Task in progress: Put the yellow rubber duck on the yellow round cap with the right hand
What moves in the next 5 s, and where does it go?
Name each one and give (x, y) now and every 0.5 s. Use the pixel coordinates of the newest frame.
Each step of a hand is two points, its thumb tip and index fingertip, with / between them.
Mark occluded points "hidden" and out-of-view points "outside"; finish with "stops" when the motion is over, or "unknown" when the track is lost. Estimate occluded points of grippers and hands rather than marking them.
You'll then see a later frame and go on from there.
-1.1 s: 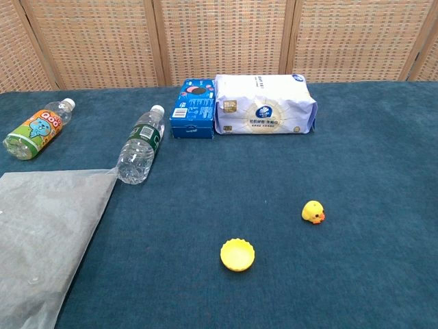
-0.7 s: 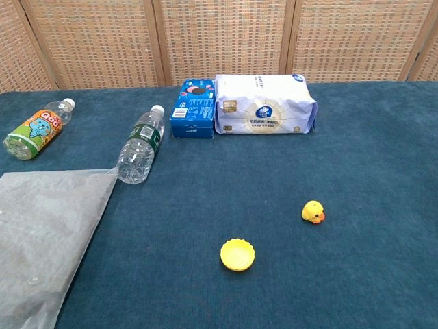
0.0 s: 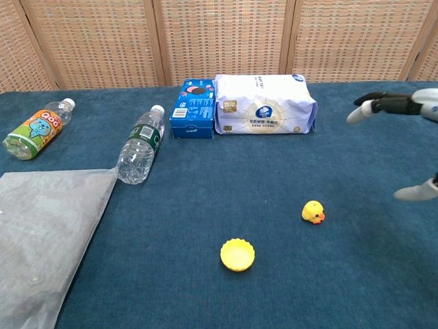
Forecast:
yellow rubber duck: (313, 212) (313, 212) (313, 212) (313, 213) (309, 212) (282, 217) (241, 240) (236, 246) (237, 252) stops
silver five-fingered robot hand: (396, 195)/(348, 121) (334, 215)/(311, 177) (323, 219)/(307, 193) (320, 220)/(309, 201) (315, 220)/(306, 202) (290, 226)/(278, 206) (250, 250)/(234, 229) (245, 254)/(223, 226) (256, 251)/(203, 187) (333, 200)/(282, 126) (424, 181)/(378, 92)

